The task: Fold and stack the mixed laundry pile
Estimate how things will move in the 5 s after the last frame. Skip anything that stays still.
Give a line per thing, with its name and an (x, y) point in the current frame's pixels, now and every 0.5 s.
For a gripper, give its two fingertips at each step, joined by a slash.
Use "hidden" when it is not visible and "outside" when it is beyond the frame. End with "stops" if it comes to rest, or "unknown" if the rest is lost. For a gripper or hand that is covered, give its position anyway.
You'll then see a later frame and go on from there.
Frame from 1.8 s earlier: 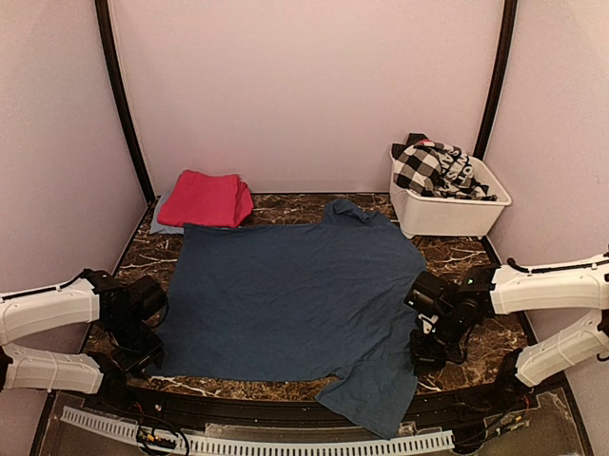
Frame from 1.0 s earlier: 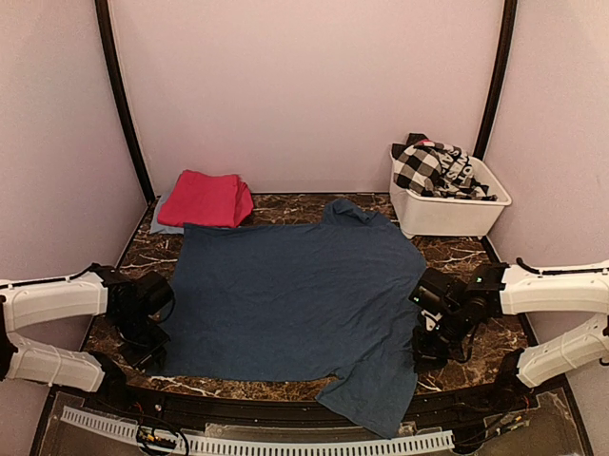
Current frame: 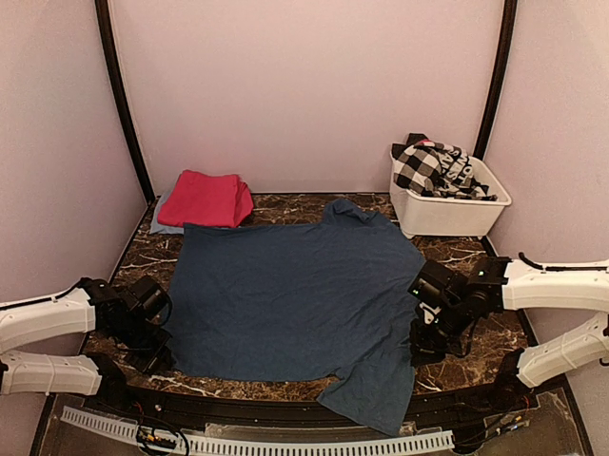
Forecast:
dark blue t-shirt: (300, 303) (301, 300) (303, 298) (303, 289) (302, 279) stops
robot's left gripper: (168, 371)/(169, 370) (156, 352)/(157, 351) (151, 339)/(151, 338) (157, 320)/(158, 319) (163, 296)/(164, 296) (171, 291)/(172, 290) (171, 290)/(171, 289) (175, 286)/(175, 285) (174, 291)/(180, 285) (157, 275)/(176, 254) (168, 281)/(184, 264)
robot's right gripper: (412, 363)/(413, 363) (416, 356)/(417, 356) (419, 349)/(420, 349) (419, 314)/(420, 314) (419, 284)/(420, 284) (414, 279)/(415, 279) (409, 275)/(409, 275) (411, 274)/(412, 274) (409, 276)/(410, 276) (411, 262)/(432, 269) (332, 257)/(348, 251)

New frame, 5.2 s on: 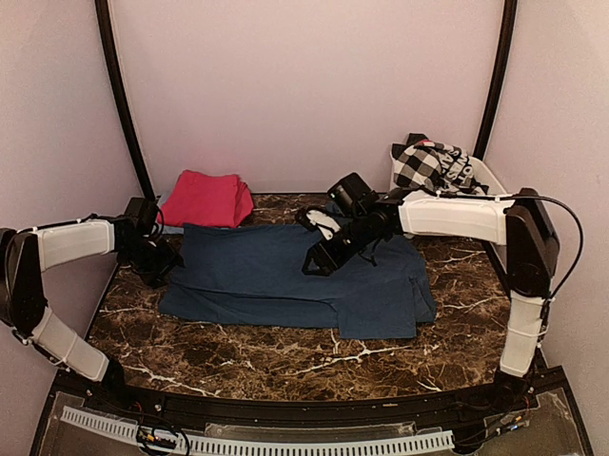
robot's left gripper: (167, 282)/(183, 266) (167, 282)/(179, 271) (168, 282)/(178, 272) (169, 282)/(178, 273) (171, 281)/(178, 274) (174, 279)/(175, 279) (158, 270)/(159, 270) (149, 297)/(149, 296) (156, 294)/(157, 294) (165, 289)/(165, 288) (169, 285)/(170, 284)
robot's right gripper: (304, 272)/(319, 261) (297, 299)/(308, 284) (359, 299)/(377, 293) (403, 327)/(421, 328) (405, 334)/(418, 335) (407, 322)/(407, 322) (417, 280)/(418, 280) (429, 270)/(430, 270) (429, 263)/(430, 264) (417, 265)/(418, 265) (420, 263)/(421, 263)

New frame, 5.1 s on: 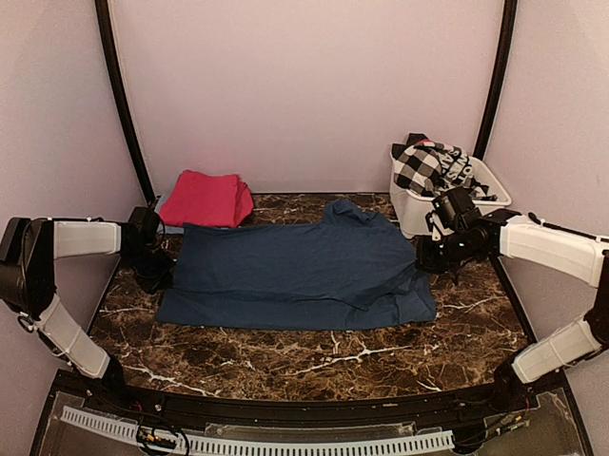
robot's left gripper: (170, 285)/(170, 285) (162, 276)/(172, 266) (213, 251)/(229, 241) (296, 254)/(313, 251) (362, 293)/(380, 293) (357, 303)/(374, 300) (347, 278)/(361, 272) (321, 257)/(333, 247) (305, 244)/(320, 239) (280, 258)/(296, 253) (242, 262)/(259, 256)
robot's right gripper: (417, 264)/(418, 265) (390, 247)/(391, 247) (380, 243)/(381, 243) (378, 238)/(392, 241) (392, 286)/(403, 288) (396, 299)/(404, 301) (399, 302)/(405, 304) (407, 299)/(414, 301) (419, 302)/(431, 304) (428, 309)/(429, 309) (433, 303)/(442, 305)

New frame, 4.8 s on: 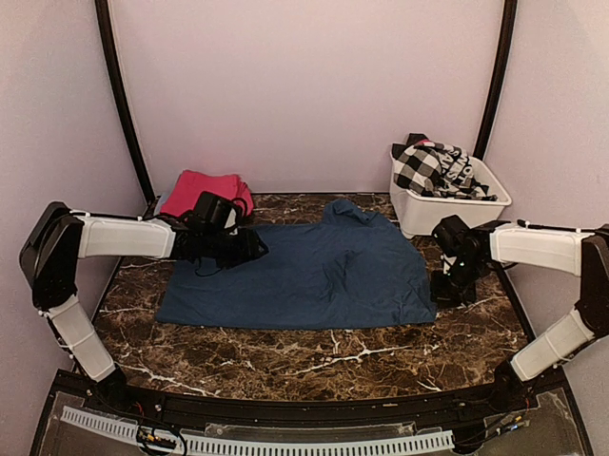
dark blue t-shirt: (298, 275) (298, 275) (298, 275) (298, 275) (300, 276) (304, 277) (303, 278) (301, 289) (299, 307) stops
robot's left gripper: (251, 257)/(268, 251) (244, 263)/(261, 257) (245, 261)/(262, 254) (244, 262)/(260, 255) (234, 264)/(250, 256) (215, 279)/(231, 270) (205, 305)/(220, 297) (189, 326)/(201, 316) (177, 325)/(194, 313) (185, 264)/(201, 250) (172, 253)/(186, 238)
robot's right gripper: (440, 305)/(441, 305) (418, 301)/(435, 305) (416, 313)/(427, 315) (418, 315)/(431, 316) (435, 315)/(436, 315) (424, 296)/(445, 300) (382, 289)/(398, 292) (385, 307)/(401, 312) (380, 315)/(398, 319) (358, 239)/(374, 239) (358, 236)/(375, 232)

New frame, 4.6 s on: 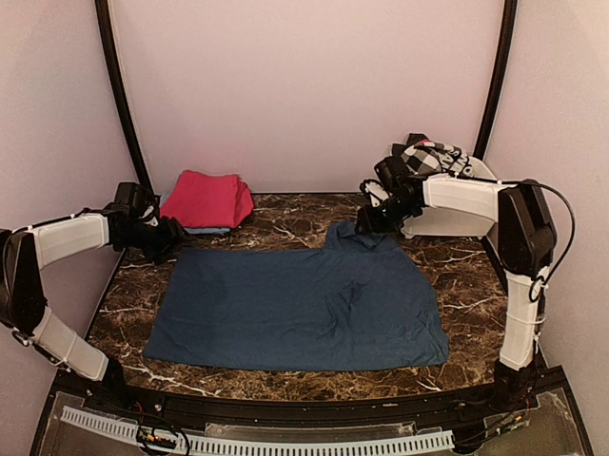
robot's left gripper: (177, 254)/(192, 239) (172, 254)/(185, 239) (170, 246)/(184, 234) (168, 248)/(182, 238) (172, 254)/(183, 247) (178, 251)/(188, 246) (178, 249)/(185, 246) (182, 248)/(182, 248) (178, 237)/(178, 237) (175, 241)/(178, 240) (179, 249)/(186, 246)
robot's right gripper: (356, 232)/(373, 230) (358, 241)/(373, 236) (365, 235)/(366, 235) (363, 217)/(364, 216) (374, 227)/(375, 227) (376, 228)/(377, 228) (376, 229)/(377, 228) (377, 229)/(378, 229) (377, 229)/(378, 229) (382, 225)/(383, 224) (382, 228)/(383, 227)

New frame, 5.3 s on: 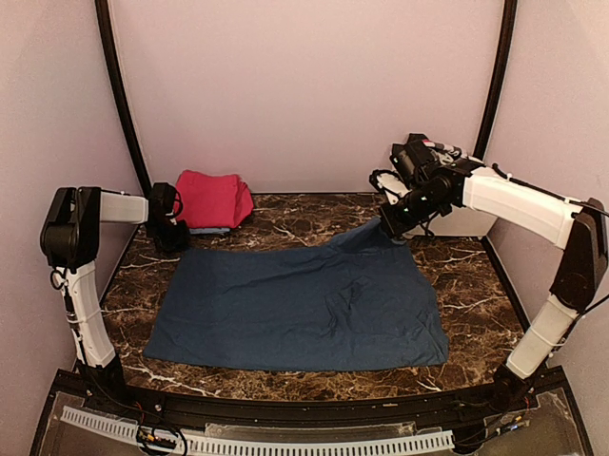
dark blue t-shirt: (300, 306) (300, 306) (300, 306) (298, 303) (296, 312) (297, 321) stops
robot's left gripper: (181, 250)/(188, 247) (188, 247)/(189, 247) (186, 243)/(186, 243) (176, 239)/(176, 239) (163, 243)/(164, 243) (158, 268)/(158, 268) (156, 273)/(156, 273) (154, 275)/(154, 275) (150, 297)/(160, 291) (170, 268)/(185, 260) (182, 263)/(197, 256)
robot's right gripper: (382, 228)/(383, 228) (382, 229)/(383, 229) (382, 230)/(383, 229) (386, 231)/(387, 230) (393, 262)/(394, 261) (393, 293)/(394, 293) (393, 308)/(393, 308) (387, 330)/(388, 329) (386, 349)/(390, 346) (364, 327)/(380, 319) (345, 320)/(364, 314)

